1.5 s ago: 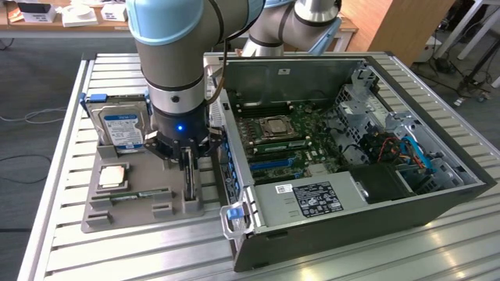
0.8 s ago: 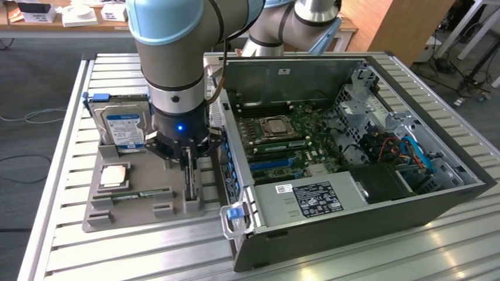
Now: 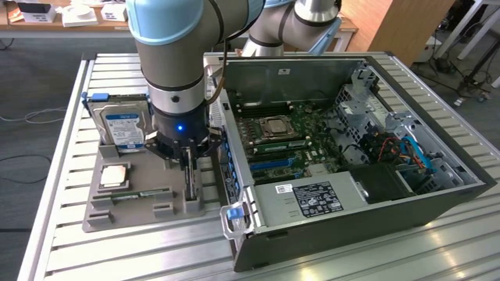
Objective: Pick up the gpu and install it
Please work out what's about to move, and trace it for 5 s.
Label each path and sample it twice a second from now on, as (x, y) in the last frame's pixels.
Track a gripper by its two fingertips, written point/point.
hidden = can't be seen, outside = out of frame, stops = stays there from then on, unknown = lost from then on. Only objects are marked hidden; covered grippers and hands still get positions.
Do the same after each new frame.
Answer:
graphics card: (189, 169) (189, 169) (189, 169) (189, 169) (189, 169) (189, 164) (188, 158) (187, 149) (187, 141) (186, 131) (186, 120)
gripper: (194, 166)/(184, 167) (194, 166)/(184, 167) (194, 166)/(184, 167) (194, 166)/(184, 167) (194, 166)/(184, 167) (194, 163)/(184, 164) (193, 158)/(184, 159) (193, 147)/(183, 147) (192, 138)/(182, 139) (192, 129)/(181, 130) (191, 120)/(180, 120)

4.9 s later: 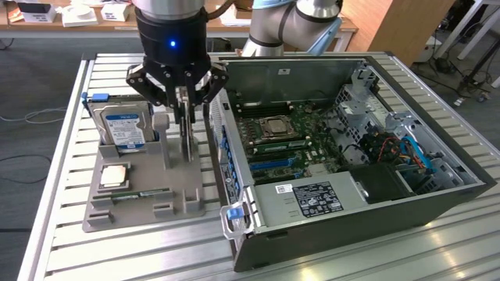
graphics card: (186, 123) (185, 112) (184, 101) (183, 89) (182, 79) (182, 73) (185, 69) (193, 69) (204, 68) (217, 67) (232, 66)
gripper: (191, 122)/(180, 122) (191, 111)/(179, 112) (190, 100)/(178, 101) (190, 88)/(177, 89) (189, 75)/(175, 75) (188, 66)/(174, 66) (190, 66)/(176, 66) (199, 66)/(185, 66) (209, 65)/(196, 65) (221, 65)/(208, 65) (234, 64)/(221, 64)

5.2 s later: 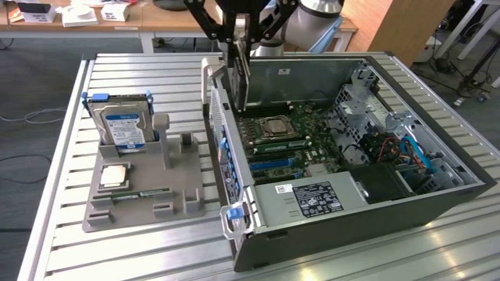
graphics card: (238, 66) (253, 65) (268, 65) (283, 64) (296, 64) (309, 63) (317, 63) (323, 62) stops
gripper: (240, 64)/(227, 64) (257, 63)/(245, 63) (272, 62)/(260, 63) (286, 62)/(274, 62) (300, 61)/(288, 61) (313, 61)/(302, 61) (325, 60)/(314, 60) (326, 60)/(316, 60) (330, 60)/(320, 60) stops

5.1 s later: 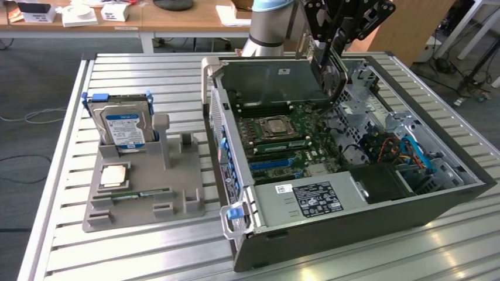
graphics card: (325, 62) (324, 62) (324, 62) (322, 62) (321, 62) (319, 62) (317, 62) (315, 62) (314, 63) stops

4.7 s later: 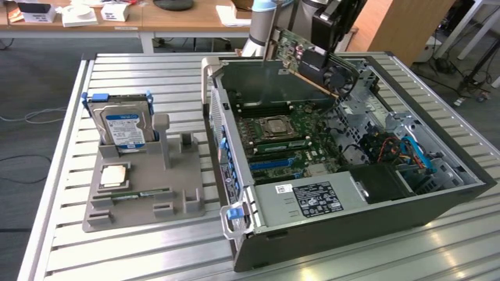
graphics card: (312, 63) (310, 64) (309, 64) (308, 65) (307, 66) (306, 67) (305, 68) (304, 69) stops
gripper: (322, 60)/(316, 64) (320, 60)/(316, 65) (319, 60)/(316, 66) (318, 61)/(316, 67) (317, 61)/(316, 67) (316, 62)/(315, 68) (315, 63)/(315, 69) stops

